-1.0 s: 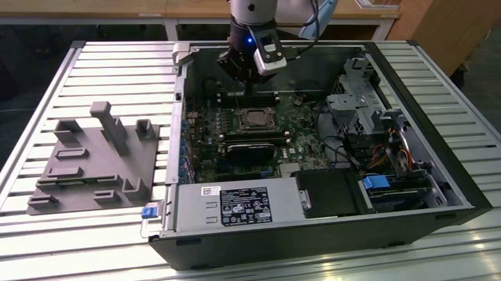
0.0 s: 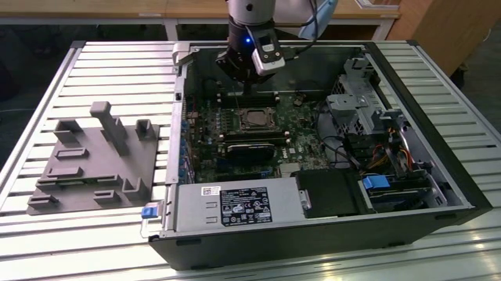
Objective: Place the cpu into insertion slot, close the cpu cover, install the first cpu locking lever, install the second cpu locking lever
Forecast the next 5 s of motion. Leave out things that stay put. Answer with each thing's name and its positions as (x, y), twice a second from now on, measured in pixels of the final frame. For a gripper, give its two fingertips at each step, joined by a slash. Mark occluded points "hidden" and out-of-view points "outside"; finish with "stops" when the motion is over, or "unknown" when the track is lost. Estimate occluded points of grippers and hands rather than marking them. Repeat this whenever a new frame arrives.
gripper: (247, 99)/(247, 99) (247, 99)/(246, 99) (246, 99)/(246, 99) (245, 99)/(245, 99) (244, 99)/(243, 99) (241, 99)/(241, 99) (239, 100)/(239, 100) (235, 101)/(235, 101) (232, 102)/(232, 102) (231, 102)/(231, 102) (230, 99)/(229, 99)

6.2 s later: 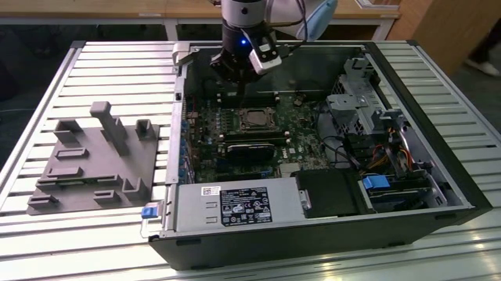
first metal cpu locking lever: (243, 98) (250, 101) (253, 103) (253, 103) (253, 103) (253, 103) (253, 103) (253, 104) (253, 105) stops
gripper: (241, 98)/(241, 98) (247, 98)/(247, 98) (248, 99)/(248, 99) (249, 100)/(249, 100) (251, 101)/(251, 101) (254, 102)/(254, 102) (256, 103)/(256, 103) (257, 102)/(257, 102) (258, 102)/(258, 102) (260, 103)/(259, 103) (261, 105)/(260, 105)

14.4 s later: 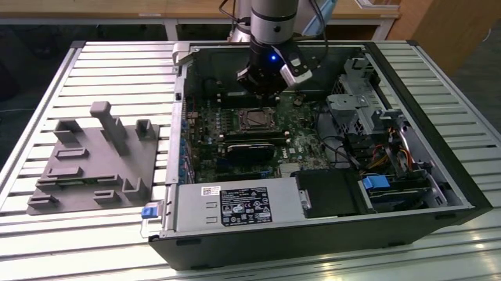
gripper: (264, 109)/(264, 109) (264, 109)/(264, 109) (264, 107)/(264, 107) (265, 106)/(264, 106) (266, 110)/(265, 110) (265, 112)/(265, 112) (264, 117)/(264, 117) (264, 119)/(264, 119) (264, 122)/(264, 122) (263, 124)/(262, 124) (260, 126)/(260, 126)

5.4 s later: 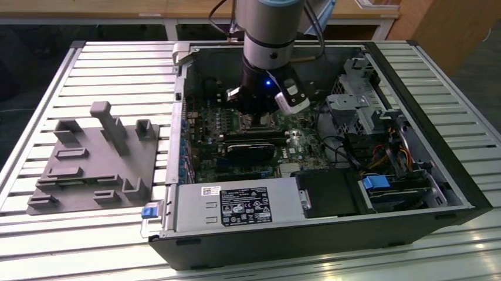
gripper: (256, 127)/(256, 127) (253, 129)/(253, 129) (253, 130)/(253, 130) (251, 130)/(251, 130) (249, 130)/(249, 130) (249, 132)/(248, 132) (248, 134)/(248, 134) (245, 134)/(245, 134) stops

